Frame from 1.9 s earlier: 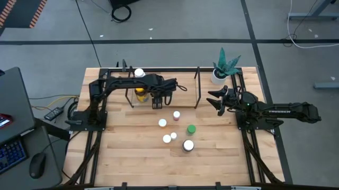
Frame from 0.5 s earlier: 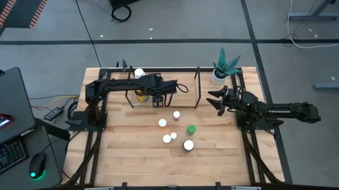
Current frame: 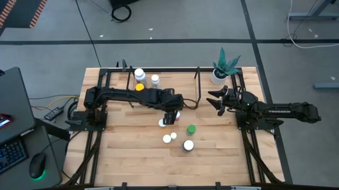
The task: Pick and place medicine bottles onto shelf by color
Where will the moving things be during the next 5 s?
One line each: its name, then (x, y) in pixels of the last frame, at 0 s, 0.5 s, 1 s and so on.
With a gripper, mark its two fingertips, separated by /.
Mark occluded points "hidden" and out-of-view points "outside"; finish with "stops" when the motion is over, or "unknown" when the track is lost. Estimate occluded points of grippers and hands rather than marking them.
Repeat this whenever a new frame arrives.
robot's left gripper: (175, 103)/(175, 113) (177, 111)/(177, 118) (181, 130)/(179, 137) (187, 135)/(185, 144) (193, 137)/(190, 150) (193, 139)/(189, 153) (191, 143)/(187, 154) (191, 143)/(188, 152) (190, 133)/(187, 142) (185, 109)/(184, 118) (178, 84)/(180, 92)

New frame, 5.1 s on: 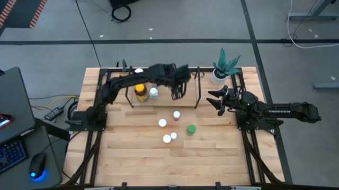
white-capped amber bottle: hidden (172, 79) (172, 80) (175, 82) (176, 84) (176, 86) (177, 86) (174, 86) (168, 83) stops
robot's left gripper: (177, 78)/(179, 87) (174, 70)/(179, 78) (175, 72)/(180, 79) (178, 74)/(183, 80) (180, 77)/(185, 84) (178, 77)/(183, 85) (182, 72)/(187, 81) (177, 73)/(181, 81) (174, 72)/(178, 81) (171, 70)/(175, 78) (168, 69)/(172, 76)

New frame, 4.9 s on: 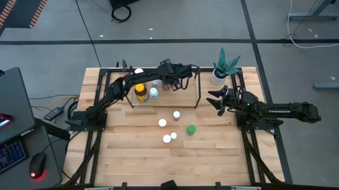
green-capped bottle: (191, 130) (191, 130) (191, 130) (191, 130) (191, 130) (191, 130) (191, 130) (191, 130) (191, 130) (190, 128) (187, 115)
robot's left gripper: (169, 70)/(172, 77) (168, 69)/(171, 76) (175, 91)/(176, 99) (165, 105)/(164, 111) (172, 104)/(173, 111) (184, 116)/(184, 127) (194, 121)/(193, 133) (197, 121)/(197, 133) (194, 124)/(194, 135) (194, 125)/(194, 133) (190, 110)/(191, 118)

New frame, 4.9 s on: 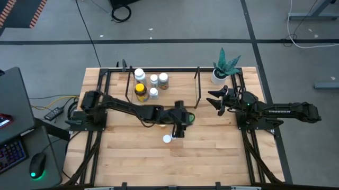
green-capped bottle: (189, 120) (180, 98) (174, 93) hidden hidden hidden hidden hidden (166, 94) stops
robot's left gripper: (193, 115)/(193, 123) (180, 91)/(183, 98) (174, 88)/(178, 95) (174, 87)/(178, 96) (174, 82)/(179, 91) (172, 84)/(175, 92) (169, 86)/(172, 93) (168, 83)/(171, 90) (162, 86)/(165, 91) (150, 92)/(152, 96) (141, 103)/(142, 106)

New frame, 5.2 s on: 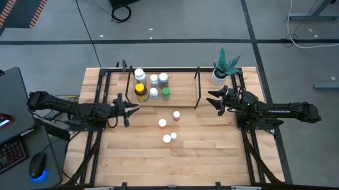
robot's left gripper: (139, 105)/(140, 108) (134, 102)/(135, 105) stops
robot's right gripper: (206, 98)/(208, 92) (206, 98)/(208, 92) (206, 98)/(208, 92) (206, 98)/(208, 92) (207, 98)/(208, 91) (215, 86)/(216, 80) (187, 95)/(186, 88) (171, 103)/(172, 95) (167, 101)/(169, 93) (169, 97)/(172, 89) (166, 98)/(169, 91)

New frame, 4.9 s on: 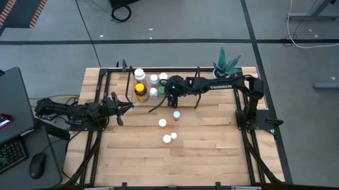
white-capped pink bottle: (176, 116) hidden (176, 116) (176, 116) (176, 116) hidden hidden hidden (174, 83) stops
robot's right gripper: (167, 98)/(169, 90) (168, 110)/(169, 102) (172, 117)/(173, 108) (174, 120)/(175, 109) (175, 121)/(175, 112) (176, 118)/(176, 112) (173, 112)/(174, 106) (174, 92)/(175, 86) (173, 85)/(175, 79) stops

